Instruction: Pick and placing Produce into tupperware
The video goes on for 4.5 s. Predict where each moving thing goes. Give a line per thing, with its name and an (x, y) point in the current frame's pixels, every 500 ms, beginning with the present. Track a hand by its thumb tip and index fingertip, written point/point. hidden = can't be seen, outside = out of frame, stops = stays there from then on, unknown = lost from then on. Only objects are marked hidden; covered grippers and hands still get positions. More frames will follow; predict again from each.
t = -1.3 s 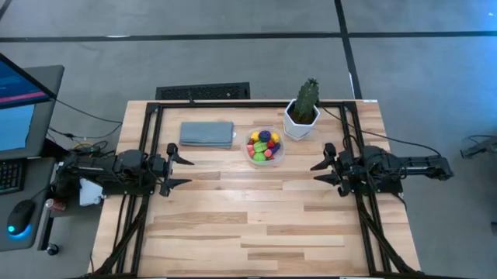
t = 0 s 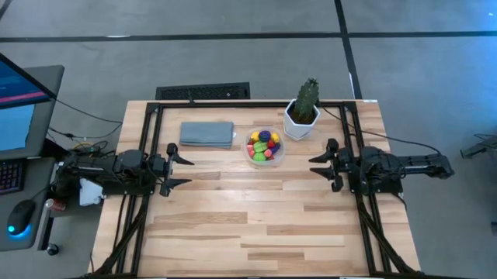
human hand: outside outside outside outside outside outside outside (2, 239)/(12, 233) (5, 223)/(17, 219) (9, 208)/(23, 206)

